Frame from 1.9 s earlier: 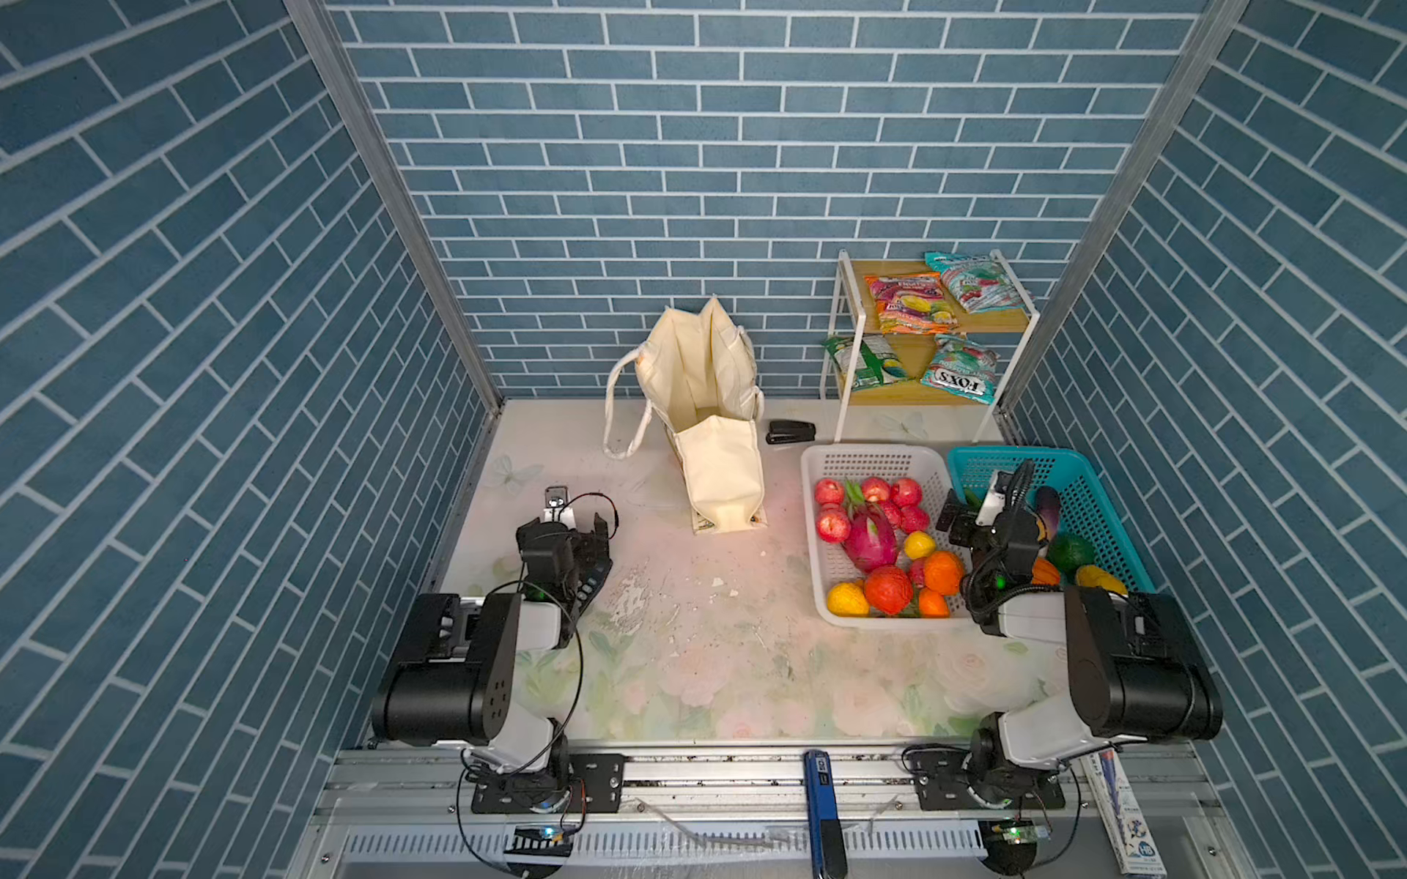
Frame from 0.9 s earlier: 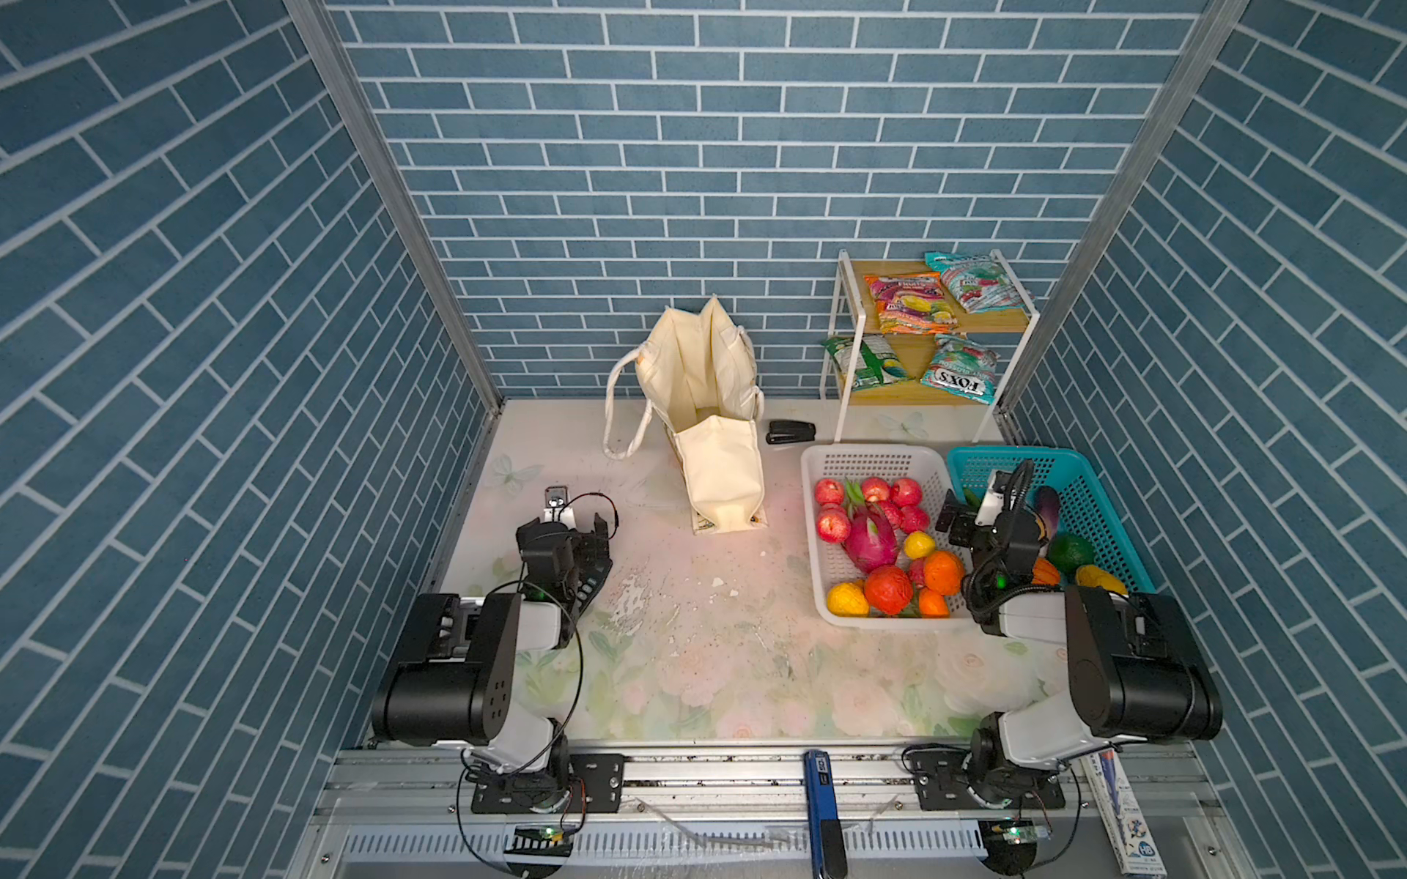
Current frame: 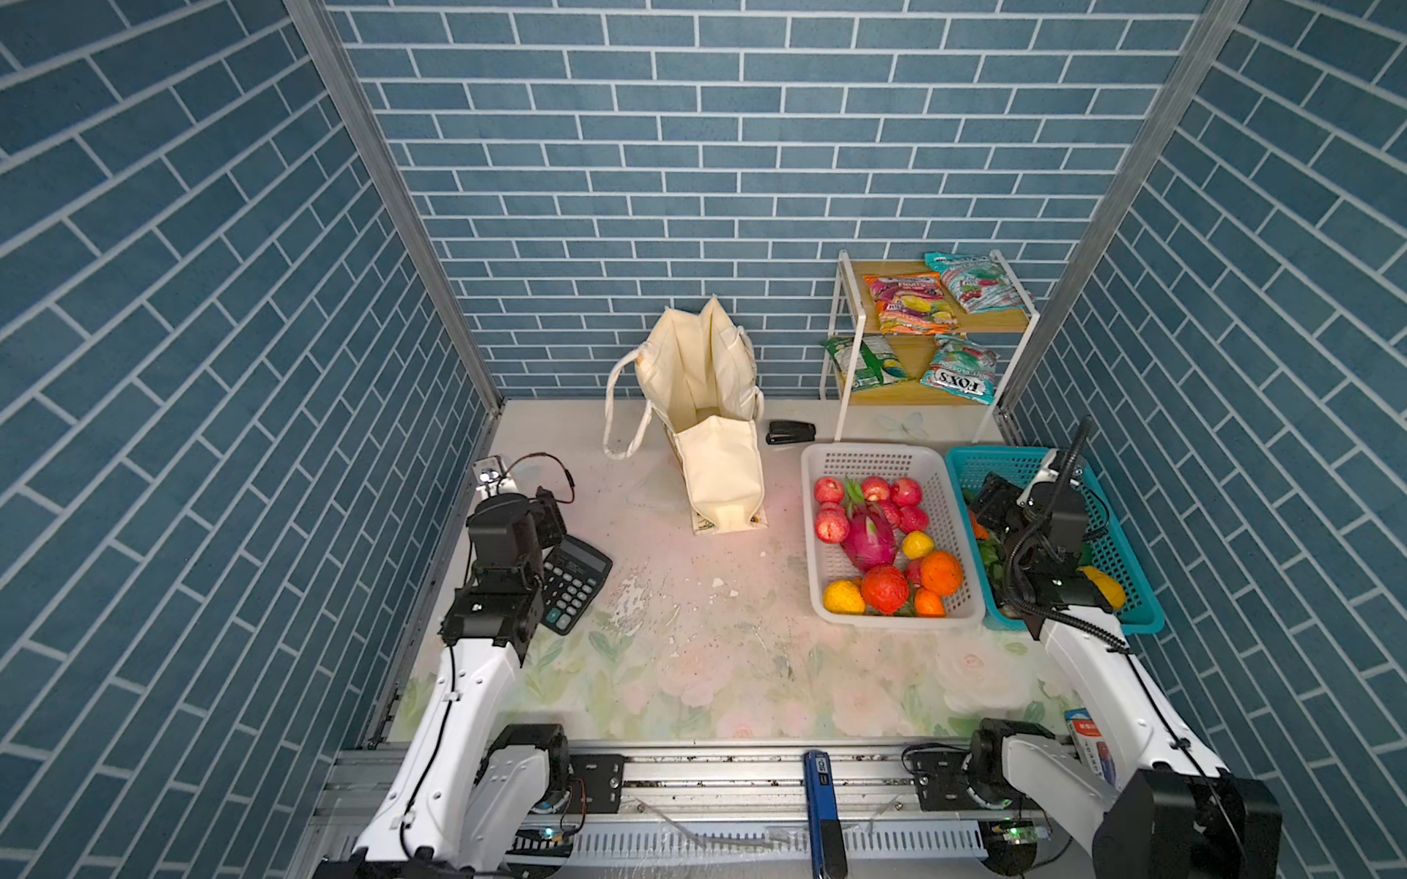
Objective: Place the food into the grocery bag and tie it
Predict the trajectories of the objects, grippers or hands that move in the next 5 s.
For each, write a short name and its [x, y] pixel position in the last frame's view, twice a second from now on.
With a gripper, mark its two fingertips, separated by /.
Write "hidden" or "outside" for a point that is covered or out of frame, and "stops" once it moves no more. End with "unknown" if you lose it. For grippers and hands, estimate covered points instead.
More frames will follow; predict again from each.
cream canvas grocery bag: [706, 418] [706, 418] [706, 418] [707, 418] [703, 430] [697, 486] [697, 498] [693, 503] [693, 518] stops
robot's left gripper: [499, 504]/[542, 490] [504, 458]/[544, 433] [601, 397]/[631, 372] [637, 396]/[661, 375] [657, 402]/[657, 402] [666, 448]/[666, 448] [668, 459]/[668, 458] [602, 473]/[602, 473] [554, 483]/[555, 483] [564, 485]/[565, 485] [601, 500]/[615, 494]
robot's right gripper: [989, 476]/[1031, 497] [901, 467]/[929, 488] [816, 443]/[848, 458] [789, 426]/[822, 438] [766, 404]/[812, 416] [745, 416]/[792, 430] [716, 464]/[742, 472] [782, 480]/[782, 480] [821, 486]/[822, 486] [823, 481]/[824, 481] [778, 490]/[798, 491]

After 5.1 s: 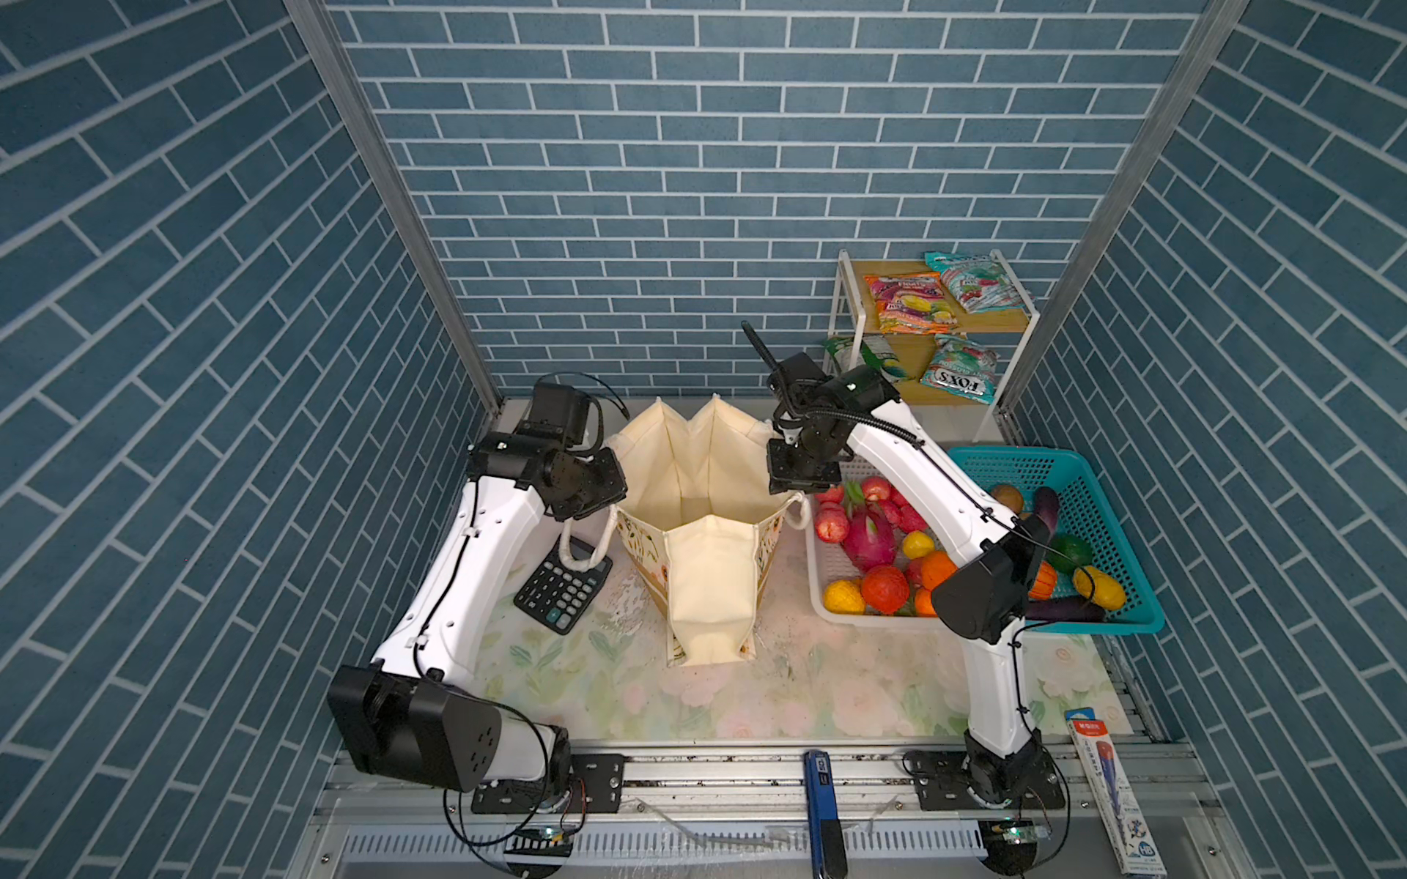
large orange: [941, 571] [941, 571] [941, 571] [941, 571] [941, 571] [941, 571] [941, 571] [941, 565] [941, 547] [892, 527] [803, 523]
robot's left gripper: [606, 499]/[624, 490] [616, 496]/[616, 495] [625, 495]/[625, 494] stops
robot's right gripper: [771, 491]/[792, 492] [772, 488]/[786, 489] [812, 434]/[853, 441] [897, 487]/[937, 503] [943, 547]/[976, 583] [944, 562]/[975, 603] [932, 547]/[971, 596] [928, 554]/[960, 598] [936, 555]/[958, 588] [864, 434]/[892, 457] [715, 450]/[747, 446]

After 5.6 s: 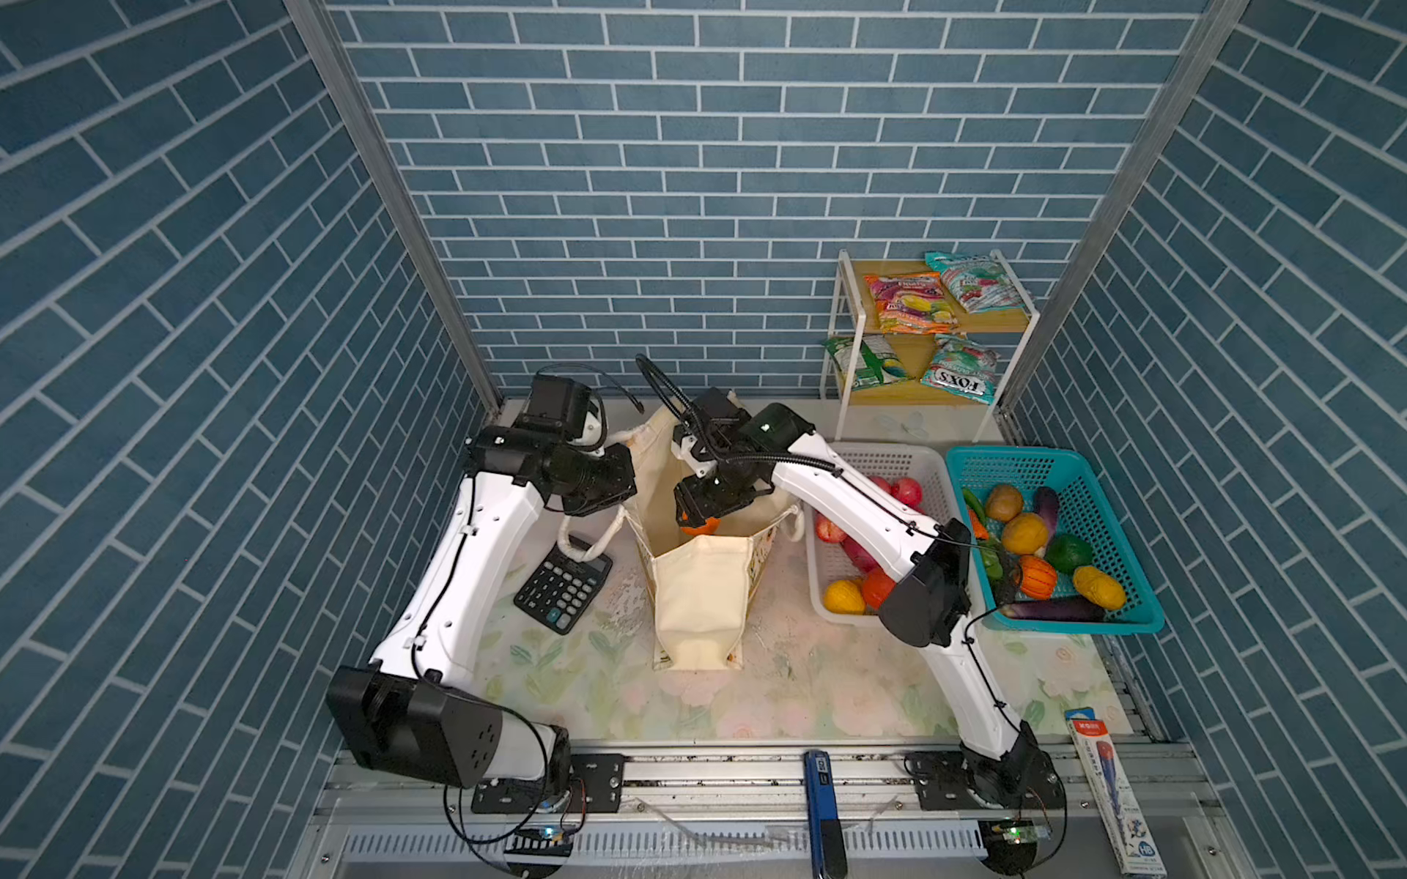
red-orange round fruit: [886, 589] [886, 589] [886, 589] [886, 589] [886, 589] [886, 589] [886, 589] [886, 589] [886, 589] [887, 584] [881, 560]
robot's right gripper: [681, 520]/[710, 507] [694, 547]/[722, 532] [688, 540]/[733, 514] [774, 402]/[831, 395] [859, 481]/[909, 489] [874, 558]/[922, 570] [871, 576]/[924, 590] [861, 578]/[915, 592] [861, 581]/[908, 594] [870, 583]/[909, 593] [866, 546]/[904, 556]

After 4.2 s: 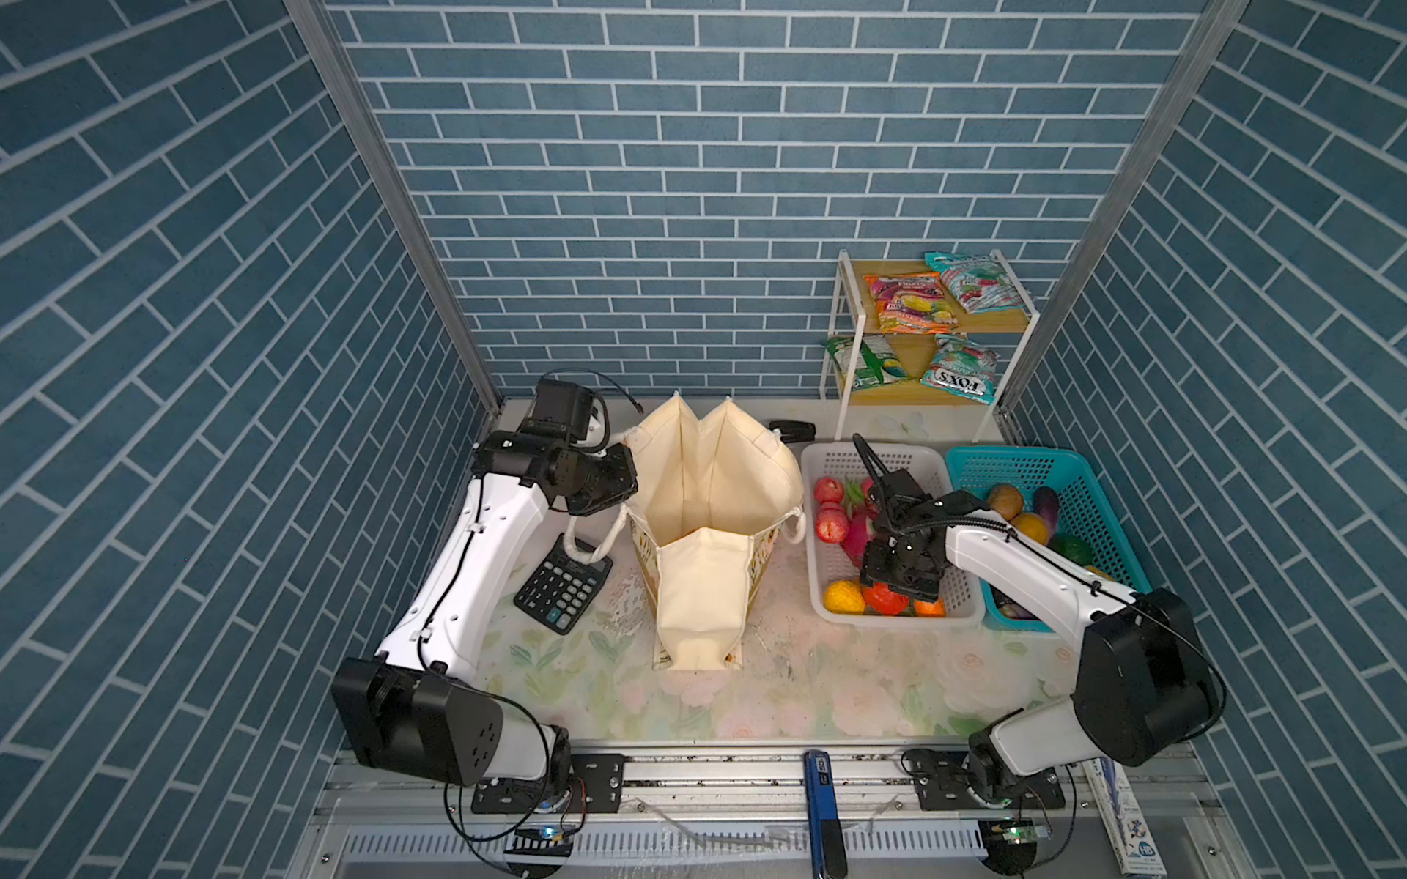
red-orange round fruit: [886, 589] [888, 580] [866, 525] [831, 442] [755, 425] [705, 468] [693, 507] [689, 523] [688, 525] [693, 519] [697, 514]
robot's right gripper: [867, 583]/[906, 593] [871, 578]/[910, 588] [851, 509]/[886, 518] [817, 430]/[846, 440] [744, 415]/[772, 422] [682, 469]/[712, 466] [676, 507]/[705, 500] [675, 540]/[699, 524] [673, 544]/[698, 527] [670, 532]/[707, 504] [703, 421]/[754, 388]

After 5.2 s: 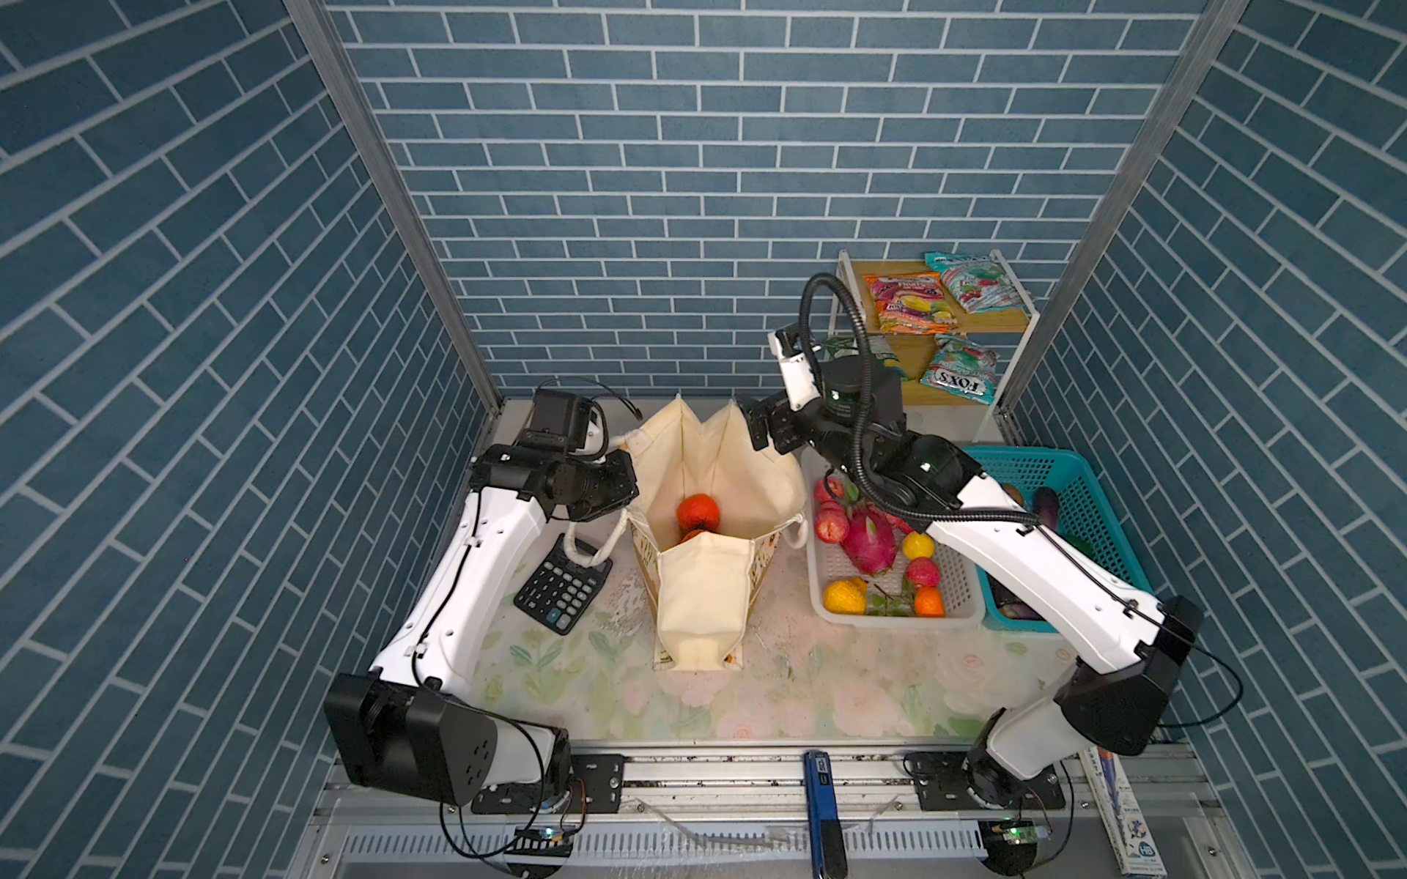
red apple: [831, 525] [831, 525] [831, 525] [831, 525] [831, 525] [831, 525] [831, 525] [831, 519] [850, 461] [834, 433] [784, 450]
robot's right gripper: [740, 397]/[798, 369] [882, 439]/[944, 447] [889, 491]/[948, 501] [870, 485]/[899, 526] [853, 492]/[861, 542] [841, 503]/[847, 554] [833, 503]/[836, 546] [833, 506]/[834, 534] [849, 467]/[857, 494] [841, 406]/[866, 417] [765, 449]/[791, 441]

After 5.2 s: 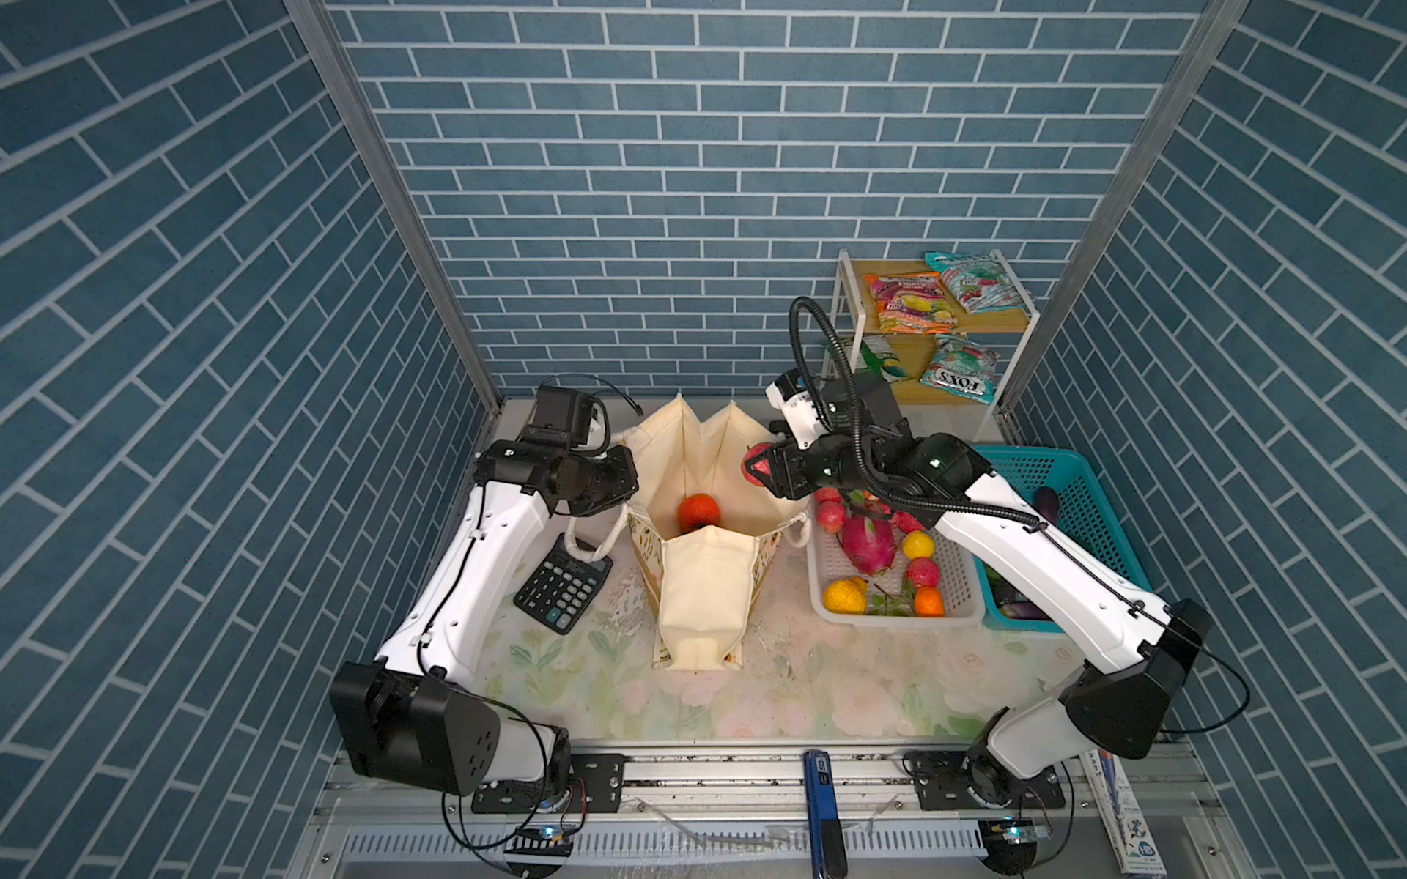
red apple: [761, 464] [721, 464] [699, 505] hidden hidden hidden hidden hidden hidden hidden hidden
robot's right gripper: [748, 466]/[774, 454] [708, 470]/[730, 454] [683, 506]/[703, 490] [677, 532]/[710, 500] [681, 495]/[718, 458] [792, 389]/[848, 358] [878, 513]/[934, 499] [857, 541]/[908, 531] [849, 532]/[898, 521] [845, 540]/[893, 530] [848, 542]/[887, 535]

